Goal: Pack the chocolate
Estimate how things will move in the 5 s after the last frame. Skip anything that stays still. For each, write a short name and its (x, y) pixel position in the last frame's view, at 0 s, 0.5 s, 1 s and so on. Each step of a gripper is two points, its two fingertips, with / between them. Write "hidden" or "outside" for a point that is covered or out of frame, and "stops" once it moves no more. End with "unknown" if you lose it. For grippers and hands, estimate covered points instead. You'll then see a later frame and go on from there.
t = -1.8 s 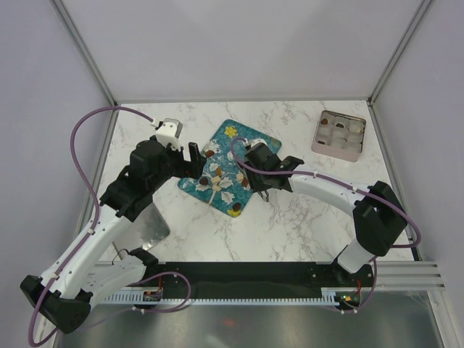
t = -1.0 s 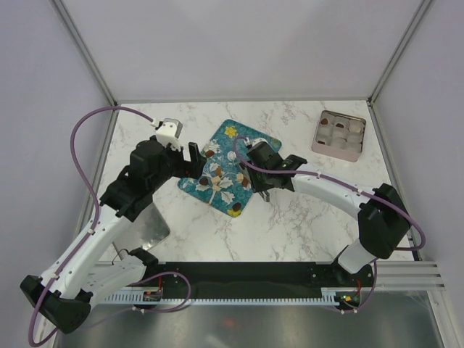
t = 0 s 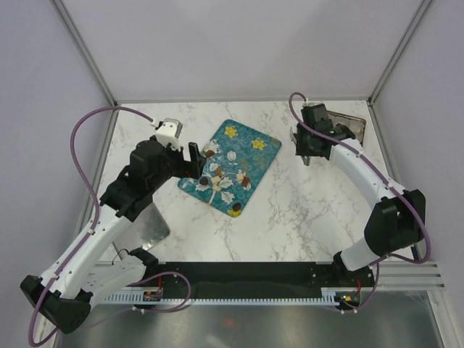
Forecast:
metal tongs: (300, 147) (312, 140) (324, 135) (333, 134) (343, 134) (346, 133) (345, 133) (320, 137) (279, 177) (262, 192) (261, 194)
dark square chocolate: (294, 135) hidden hidden hidden (339, 130) (338, 131) stops
robot's left gripper: (180, 153)/(205, 158) (184, 155)/(208, 159) (183, 160)/(207, 160) (185, 158)/(208, 156) (184, 163)/(208, 162) (184, 161)/(208, 160) (182, 162)/(207, 161) (173, 159)/(199, 156) (176, 192)/(199, 191) (175, 196)/(198, 195) (176, 195)/(199, 196)
robot's right gripper: (299, 151)/(305, 152) (314, 149)/(321, 150) (324, 139)/(331, 141) (344, 132)/(350, 135) (340, 133)/(346, 137) (339, 134)/(347, 137) (338, 135)/(346, 139) (308, 126)/(317, 128) (277, 186)/(287, 185) (264, 196)/(274, 194) (260, 203)/(269, 201)

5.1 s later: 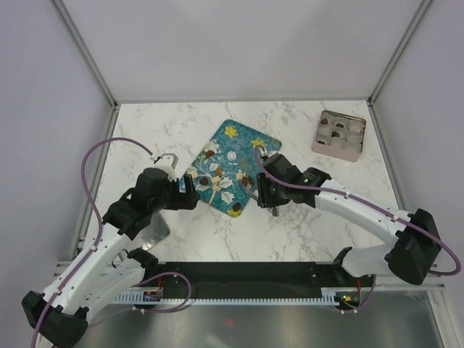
metal tongs: (260, 195) (261, 190) (292, 164) (341, 139) (354, 137) (353, 136) (352, 136) (328, 134) (280, 155) (256, 179) (254, 184)
brown rectangular chocolate: (246, 181) (249, 174) (252, 167) hidden hidden hidden hidden hidden (356, 139) stops
robot's right gripper: (259, 203)/(268, 202) (261, 200)/(267, 198) (288, 166)/(295, 166) (343, 145)/(350, 147) (352, 145)/(359, 147) (351, 141)/(357, 144) (351, 142)/(359, 145) (345, 135)/(354, 138) (273, 162)/(282, 160) (253, 185)/(263, 180) (257, 196)/(266, 192)

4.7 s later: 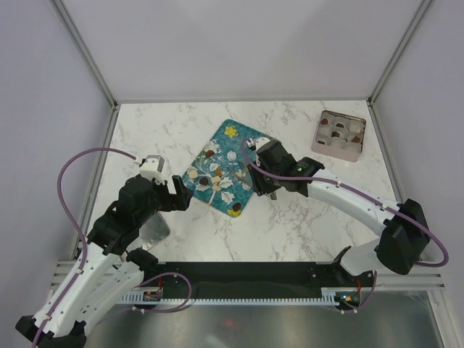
metal tongs: (252, 183) (255, 185) (257, 188) (258, 181) (263, 171) (293, 153) (336, 143) (352, 147) (354, 148) (350, 147) (330, 142)
tan square chocolate: (238, 175) (238, 175) (239, 175) (242, 169) (248, 160) (281, 141) (331, 132) hidden hidden hidden hidden
robot's right gripper: (254, 189)/(263, 184) (258, 197)/(266, 193) (258, 196)/(265, 193) (256, 185)/(263, 183) (263, 175)/(270, 174) (288, 152)/(295, 153) (342, 146)/(349, 150) (351, 151)/(358, 155) (351, 151)/(359, 155) (352, 151)/(362, 156) (340, 144)/(349, 148)

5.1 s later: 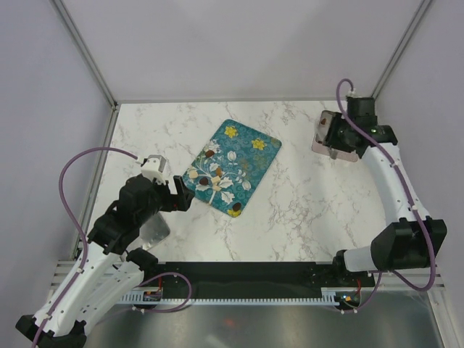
metal tongs: (326, 141) (264, 175) (235, 177) (235, 182) (251, 167) (269, 154) (283, 154) (283, 155) (280, 157) (276, 158) (281, 150)
caramel oval chocolate: (218, 172) (218, 172) (218, 172) (224, 169) (241, 153) (258, 140) (273, 143) (274, 143) (272, 143) (271, 144) (274, 138)
robot's right gripper: (324, 143)/(334, 145) (265, 179)/(274, 178) (234, 181)/(243, 181) (233, 186)/(240, 187) (244, 174)/(250, 174) (266, 159)/(271, 159) (278, 159)/(286, 160) (279, 158)/(289, 159) (276, 160)/(285, 162) (274, 161)/(281, 162) (279, 155)/(285, 156)

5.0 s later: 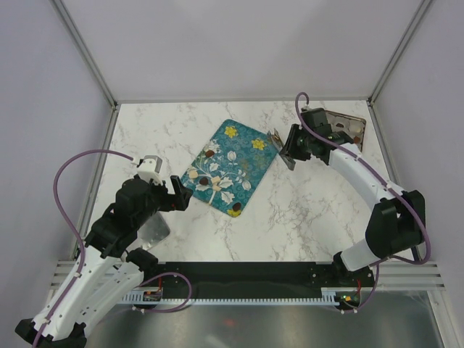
metal tongs: (281, 149) (339, 144) (344, 148) (344, 149) (333, 145) (307, 139) (270, 145) (239, 157) (227, 162) (225, 162) (238, 158)
caramel oval chocolate: (274, 138) (337, 132) (341, 138) (338, 141) (336, 143) hidden hidden (336, 144) stops
brown rounded chocolate: (210, 154) (210, 154) (210, 154) (210, 154) (210, 154) (210, 154) (210, 154) (210, 154) (210, 153) (211, 152) (225, 146)
robot's right gripper: (282, 153)/(288, 155) (337, 147)/(343, 150) (343, 150)/(348, 154) (343, 151)/(349, 155) (343, 149)/(351, 154) (333, 136)/(339, 140) (254, 155)/(261, 155) (232, 167)/(240, 166) (227, 170)/(235, 169) (227, 168)/(233, 168) (233, 163)/(238, 163)

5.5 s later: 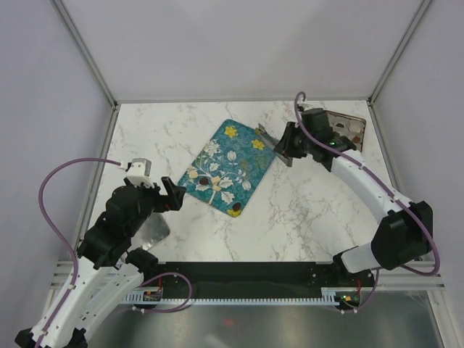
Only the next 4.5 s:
metal tongs: (274, 145) (331, 149) (333, 149) (334, 148) (333, 147) (326, 144) (301, 159) (302, 188) (302, 197) (300, 198)
brown rounded chocolate: (261, 131) (324, 135) (322, 138) (322, 139) (321, 140) (320, 141) hidden (320, 141) stops
robot's right gripper: (275, 150)/(280, 151) (330, 151)/(335, 153) (333, 152)/(337, 154) (333, 149)/(339, 153) (333, 148)/(339, 152) (332, 140)/(338, 144) (299, 166)/(305, 168) (300, 197)/(307, 200) (298, 204)/(306, 208) (294, 203)/(312, 212)

